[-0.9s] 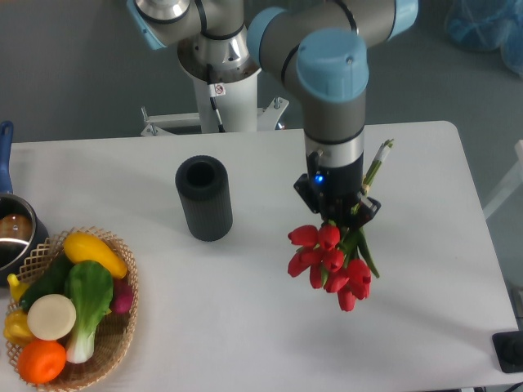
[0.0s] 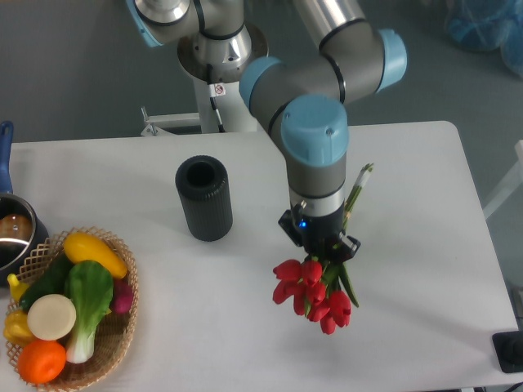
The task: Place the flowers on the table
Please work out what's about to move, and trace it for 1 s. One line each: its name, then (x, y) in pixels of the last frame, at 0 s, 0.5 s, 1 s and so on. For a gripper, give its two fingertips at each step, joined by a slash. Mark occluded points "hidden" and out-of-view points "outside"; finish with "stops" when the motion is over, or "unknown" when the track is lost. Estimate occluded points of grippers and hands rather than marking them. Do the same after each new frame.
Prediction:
red tulip bouquet: (321, 275) (303, 294) (268, 291)
robot gripper: (312, 256)/(330, 264) (294, 283)/(312, 290) (266, 277)/(320, 301)

